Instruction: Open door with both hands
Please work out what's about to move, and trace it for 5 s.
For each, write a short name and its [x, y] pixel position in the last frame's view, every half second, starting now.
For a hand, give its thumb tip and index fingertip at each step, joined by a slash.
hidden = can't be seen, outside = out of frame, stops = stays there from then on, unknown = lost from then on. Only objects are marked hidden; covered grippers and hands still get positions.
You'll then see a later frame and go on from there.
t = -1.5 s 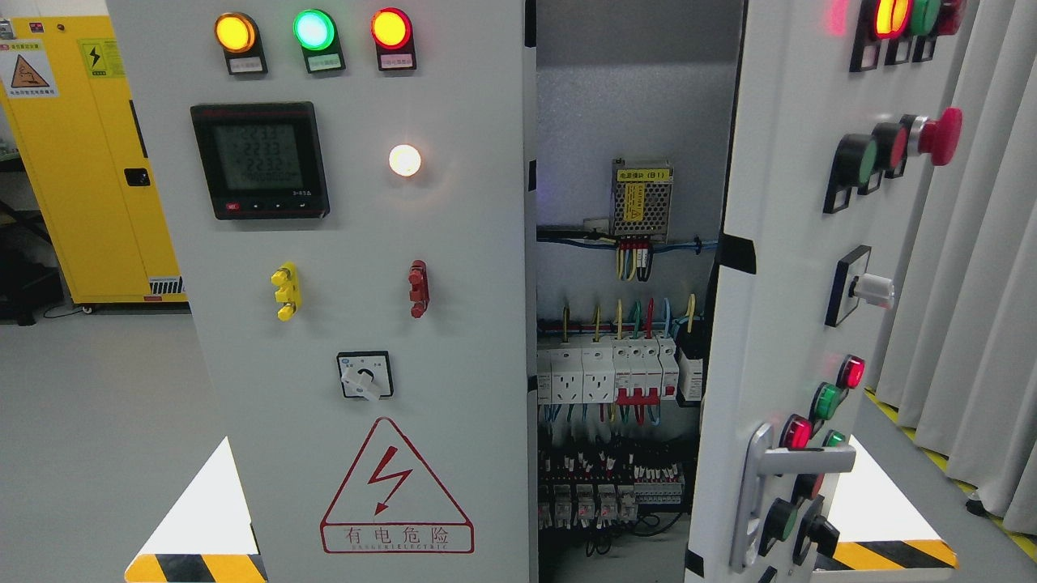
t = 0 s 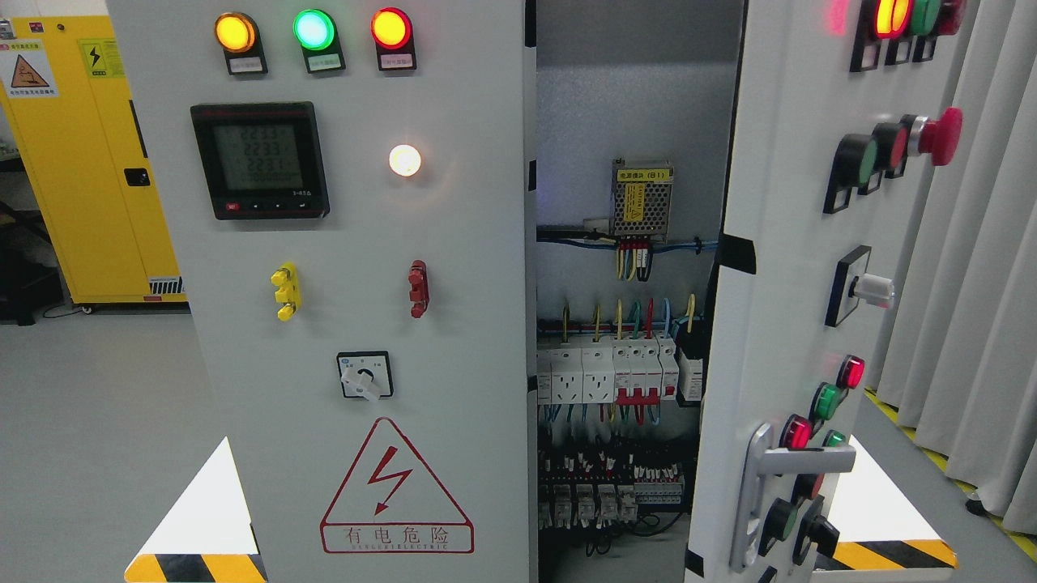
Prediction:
grey cabinet door with handle and buttons: [815, 279] [815, 279] [815, 279] [815, 279] [815, 279] [815, 279] [815, 279] [815, 279] [828, 280] [899, 287] [935, 298]
left robot hand: outside outside outside outside [335, 452]/[483, 491] [380, 333]/[541, 378] [472, 266]/[615, 315] [553, 224]/[692, 282] [632, 204]/[768, 272] [712, 201]/[864, 279] [792, 207]/[956, 293]

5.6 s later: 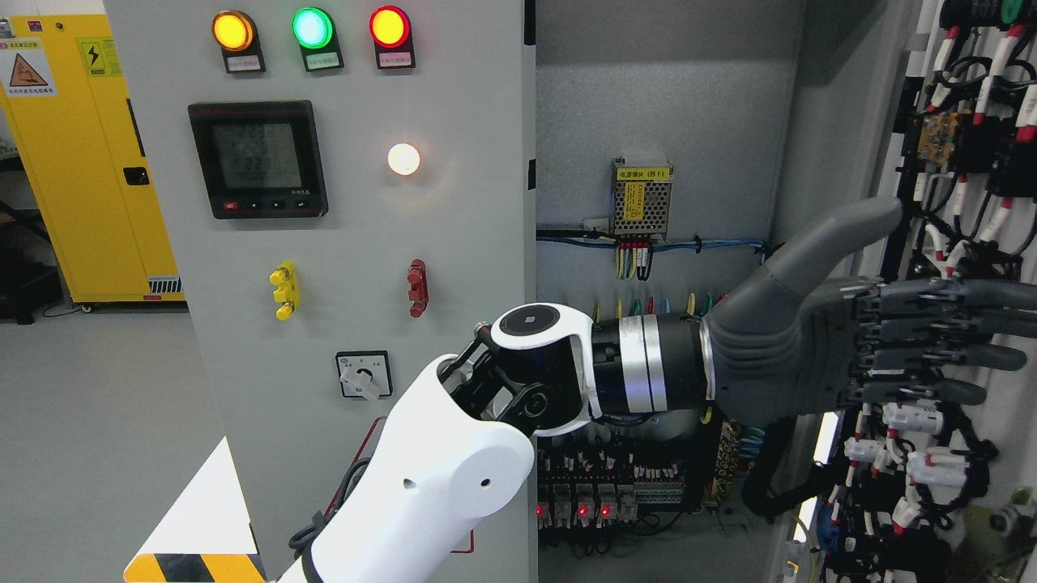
left robot hand: [896, 211]/[1035, 298] [948, 198]/[1035, 288] [990, 207]/[1035, 299] [1029, 219]/[1035, 318] [1035, 255]/[1035, 361] [1035, 267]/[1035, 375] [996, 232]/[1035, 329] [817, 310]/[906, 368] outside outside outside

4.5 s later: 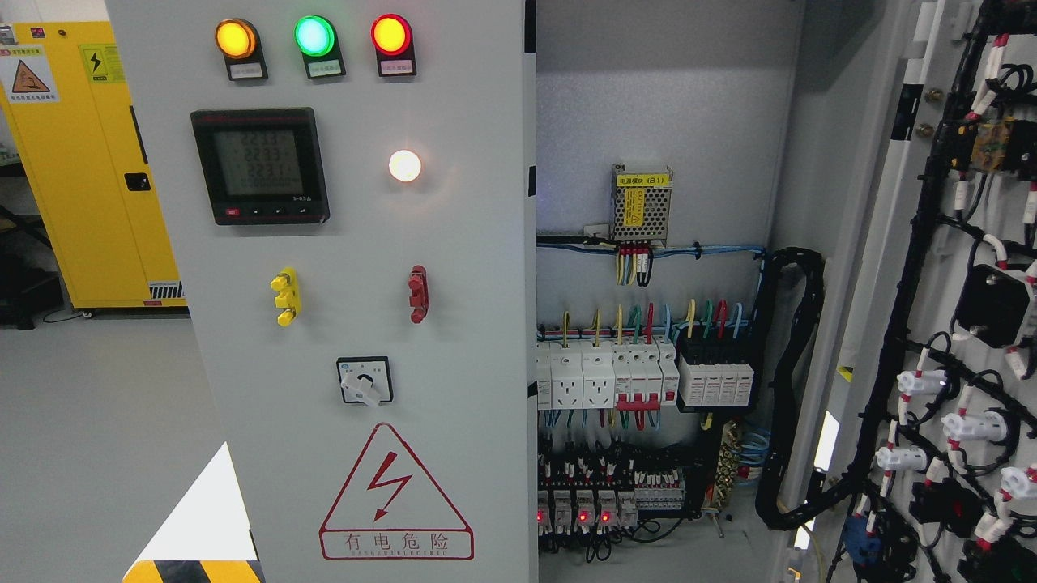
left robot hand: outside outside outside outside outside outside outside outside [679, 467]/[634, 419] [652, 377]/[613, 339] [630, 338]/[598, 311]

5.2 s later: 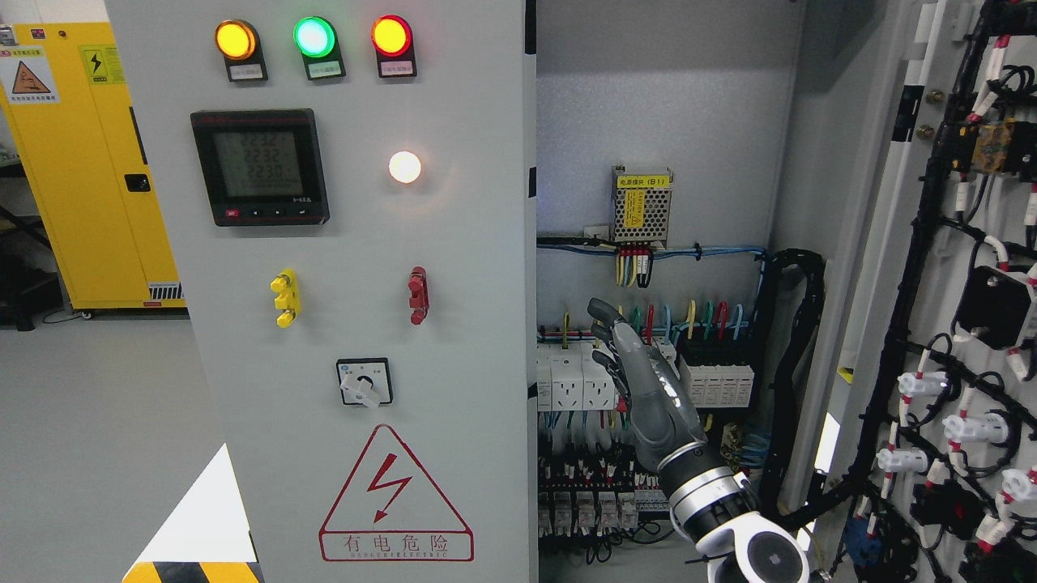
grey cabinet door with meter and warning sign: [347, 285] [347, 285] [347, 285] [347, 285] [347, 285] [347, 285] [347, 285] [344, 286] [340, 290] [249, 290] [151, 294]
left robot hand: [619, 325]/[590, 303] [604, 313]/[577, 295] [595, 305]/[560, 291] [587, 298]/[542, 287] [582, 291]/[522, 278] [578, 280]/[510, 271] [574, 279]/[501, 273] [576, 277]/[494, 276] [578, 278]/[491, 278] [581, 291]/[493, 288] [557, 333]/[467, 326]

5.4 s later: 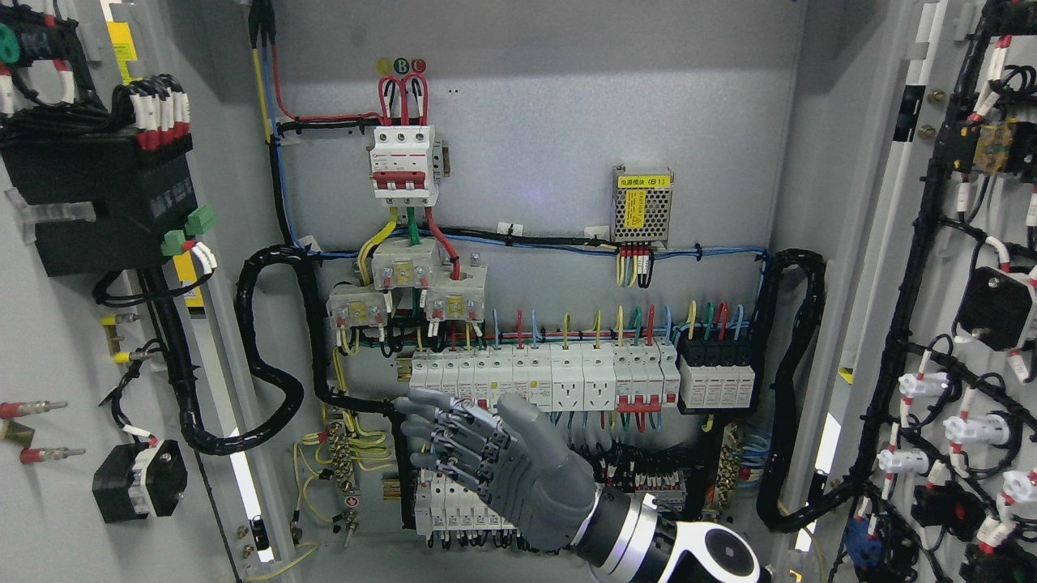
left robot hand: [502, 400]/[408, 394] [420, 507]/[321, 507] [248, 573]/[182, 581] outside outside outside outside outside outside outside outside

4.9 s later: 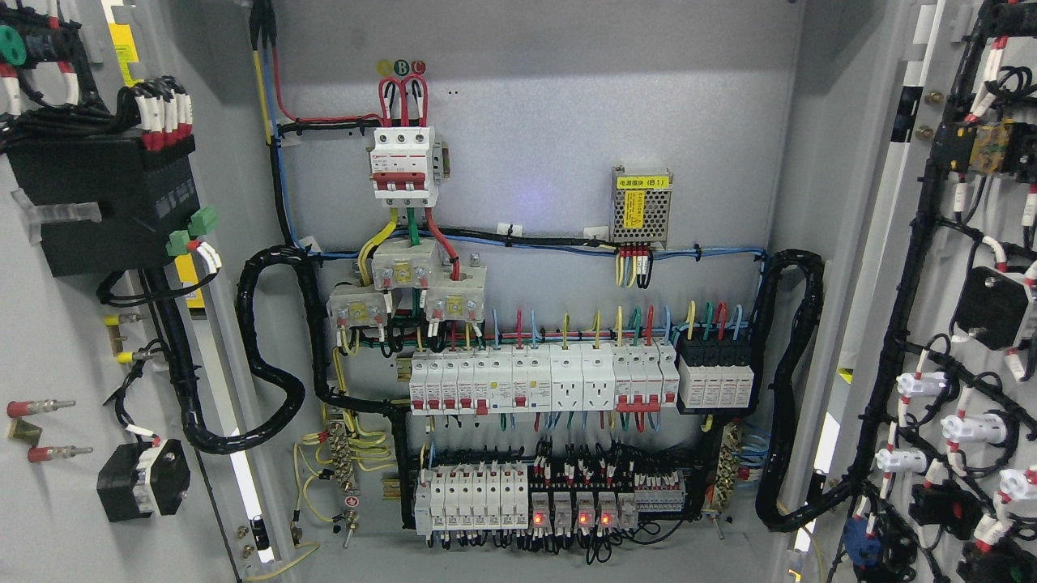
grey cabinet door with meter and warning sign: [94, 308] [94, 308] [94, 308] [93, 308] [89, 310] [85, 312] [81, 315] [79, 318] stops

